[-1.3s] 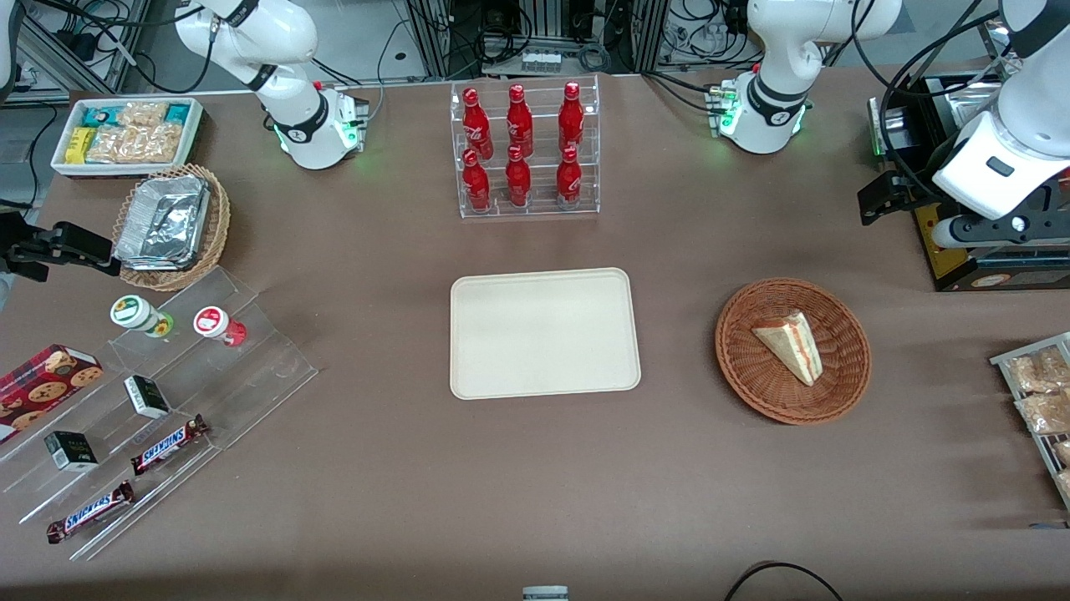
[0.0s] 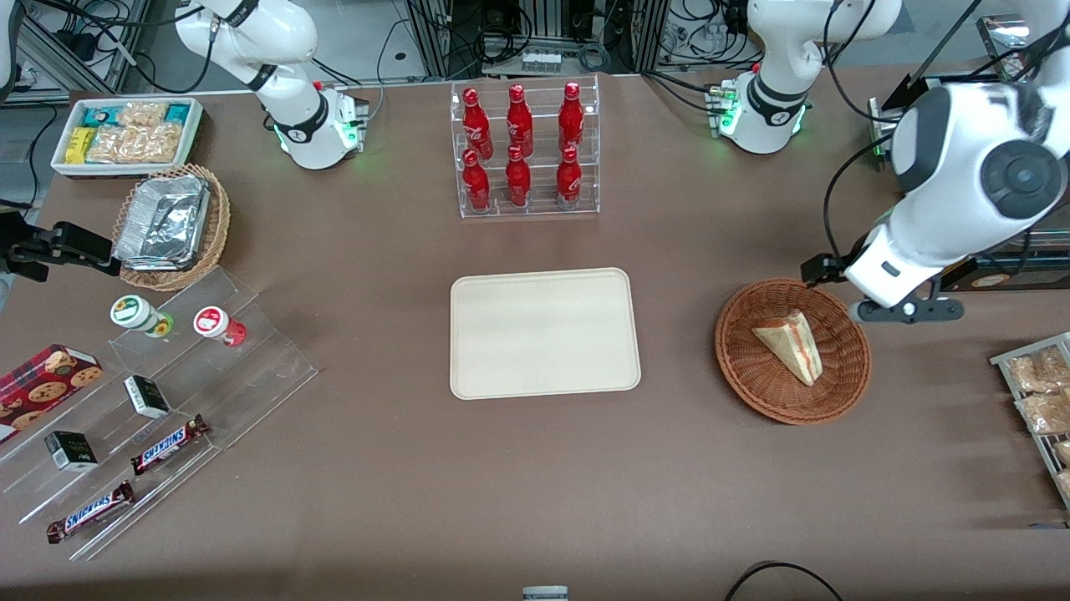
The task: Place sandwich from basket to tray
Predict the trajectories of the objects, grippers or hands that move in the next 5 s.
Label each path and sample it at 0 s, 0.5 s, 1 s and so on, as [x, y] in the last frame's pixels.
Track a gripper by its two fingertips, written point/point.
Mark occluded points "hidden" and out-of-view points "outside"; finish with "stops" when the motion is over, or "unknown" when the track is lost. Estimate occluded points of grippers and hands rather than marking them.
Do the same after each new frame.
triangular sandwich: [791, 346] [791, 346] [791, 346] [791, 346] [791, 346] [791, 346] [791, 344] [792, 340] [776, 328] [718, 324] [640, 332]
gripper: [811, 283]/[869, 281] [792, 307]/[843, 301] [792, 325]/[836, 303] [795, 335]/[829, 306] [791, 339]/[822, 308] [785, 346]/[814, 316] [780, 348]/[808, 319] [785, 329]/[795, 318] [779, 315]/[786, 309] [709, 298]/[717, 295] [632, 306]/[640, 305]

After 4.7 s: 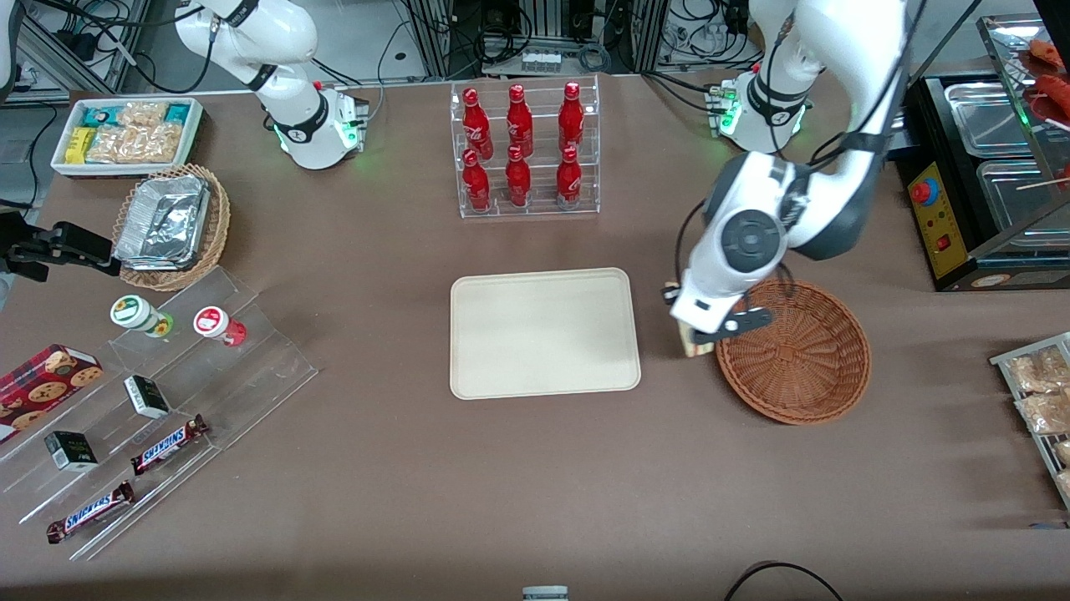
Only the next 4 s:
triangular sandwich: [697, 324] [614, 336] [569, 340] [551, 342] stops
gripper: [687, 297]/[695, 295] [612, 313]/[620, 312] [564, 319]/[571, 318] [549, 323]/[556, 322] [542, 325]/[556, 322] [522, 326]/[566, 317] [532, 311]/[581, 301] [592, 310]/[646, 305] [694, 297]/[753, 297]

